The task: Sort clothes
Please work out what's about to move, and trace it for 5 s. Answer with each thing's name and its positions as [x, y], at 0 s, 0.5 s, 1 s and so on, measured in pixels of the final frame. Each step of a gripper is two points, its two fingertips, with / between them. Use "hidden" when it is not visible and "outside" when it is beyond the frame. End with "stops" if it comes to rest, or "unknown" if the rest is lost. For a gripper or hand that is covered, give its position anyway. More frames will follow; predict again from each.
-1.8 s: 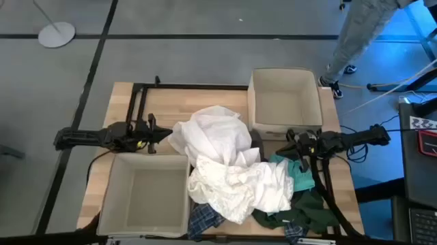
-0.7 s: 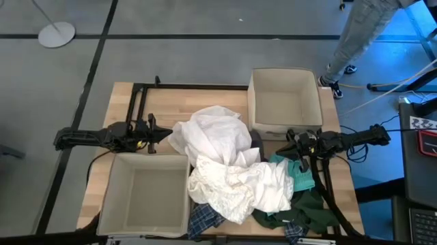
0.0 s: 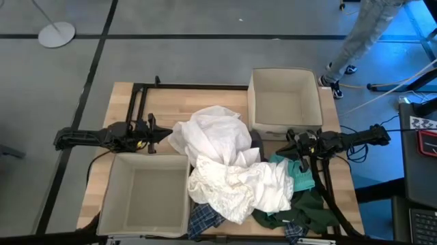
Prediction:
robot's left gripper: [173, 132]/[173, 132] [170, 128]/[170, 128] [159, 117]/[159, 117] [177, 110]/[177, 110] [209, 122]/[209, 122] [227, 154]/[226, 157] [227, 140]/[224, 158] [229, 151]/[226, 167] [226, 163]/[223, 178] [226, 173]/[222, 186] [224, 178]/[222, 185]
robot's right gripper: [276, 154]/[276, 153] [276, 152]/[276, 151] [278, 148]/[277, 147] [277, 145]/[277, 144] [277, 146]/[277, 145] [277, 147]/[276, 146] stops

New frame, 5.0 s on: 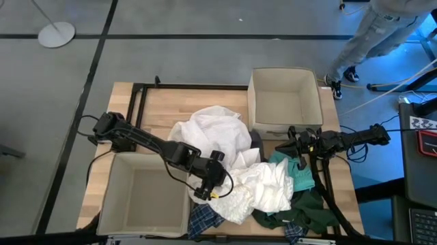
cream patterned garment: [240, 188] [242, 188] [245, 186] [241, 171] [238, 163] [238, 164] [238, 167] [238, 168] [238, 170] [228, 164] [205, 148]
small white cloth: [249, 165] [249, 165] [250, 164] [254, 157] [254, 151] [254, 151] [254, 152] [254, 152] [260, 148] [265, 146] [267, 149]
robot's left gripper: [224, 178]/[222, 185] [224, 180]/[224, 181] [232, 168]/[232, 169] [231, 134]/[231, 135] [231, 119]/[231, 120] [232, 129]/[231, 131] [231, 132]/[231, 133] [231, 130]/[231, 131] [230, 134]/[230, 135] [214, 146]/[214, 148] [207, 99]/[207, 101]
robot's right gripper: [276, 149]/[275, 148] [276, 149]/[275, 148] [276, 148]/[275, 147] [276, 148]/[275, 147] [278, 147]/[278, 146] [289, 142]/[288, 140] [272, 145]/[270, 131] [255, 154]/[252, 136] [252, 142]/[252, 141] [272, 123]/[272, 122] [281, 129]/[281, 128]

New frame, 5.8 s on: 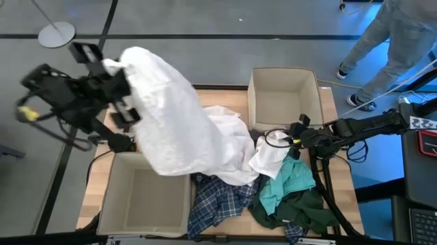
cream patterned garment: [168, 121] [143, 108] [133, 122] [126, 167] [149, 171] [153, 178] [159, 188] stops
robot's left gripper: [126, 55]/[127, 56] [108, 47]/[108, 48] [74, 72]/[74, 74] [86, 126]/[86, 128] [122, 139]/[122, 141] [141, 162]/[141, 164] [151, 173]/[151, 174] [157, 165]/[158, 168] [157, 164]/[163, 174] [183, 143]/[186, 155] [204, 135]/[208, 147]
robot's right gripper: [281, 138]/[282, 133] [280, 140]/[283, 132] [279, 139]/[283, 132] [278, 139]/[281, 132] [278, 139]/[281, 132] [277, 139]/[281, 132] [274, 138]/[278, 131] [272, 139]/[276, 132] [272, 140]/[276, 132] [273, 144]/[275, 136] [267, 148]/[267, 138]

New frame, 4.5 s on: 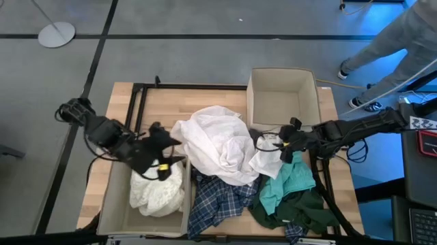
robot's left gripper: [183, 143]/[186, 155] [204, 135]/[208, 147] [221, 147]/[223, 160] [229, 153]/[231, 166] [229, 160]/[230, 172] [235, 158]/[236, 170] [237, 160]/[238, 167] [237, 163]/[237, 163] [232, 167]/[232, 168] [231, 168]/[229, 178] [232, 170]/[229, 182]
robot's right gripper: [273, 144]/[275, 136] [267, 148]/[267, 138] [262, 158]/[260, 144] [272, 166]/[271, 153] [270, 166]/[270, 153] [268, 165]/[269, 152] [267, 163]/[268, 150] stops

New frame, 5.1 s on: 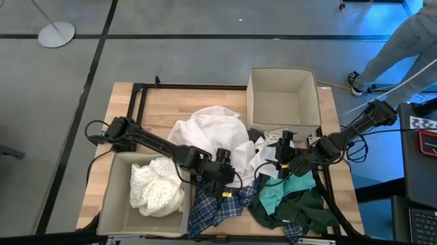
large white shirt: [216, 145] [215, 144] [216, 139] [222, 130] [218, 107] [194, 89] [156, 80] [121, 76] [119, 111] [121, 151] [132, 168]
robot's left gripper: [232, 170]/[229, 183] [230, 168]/[228, 177] [235, 160]/[235, 161] [236, 138]/[236, 138] [220, 100]/[220, 101] [188, 64]/[189, 66] [121, 23]/[122, 25] [92, 55]/[92, 58] [74, 101]/[73, 104] [94, 152]/[93, 155] [116, 160]/[116, 161]
robot's right gripper: [266, 160]/[267, 147] [264, 160]/[266, 148] [263, 160]/[265, 147] [263, 160]/[265, 147] [262, 152]/[265, 139] stops

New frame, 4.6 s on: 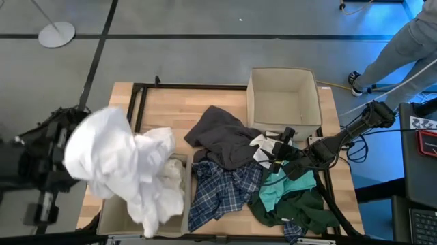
large white shirt: [122, 162] [136, 170] [147, 176] [145, 175] [145, 174] [144, 175] [144, 175] [143, 176] [143, 177] [141, 184] [139, 197]
robot's left gripper: [98, 163]/[98, 165] [126, 156]/[126, 157] [151, 174]/[151, 175] [149, 173]/[151, 176] [143, 169]/[147, 176] [156, 137]/[162, 144] [161, 131]/[170, 136] [166, 138]/[172, 143] [175, 140]/[176, 140] [172, 154]/[172, 154] [153, 164]/[153, 164]

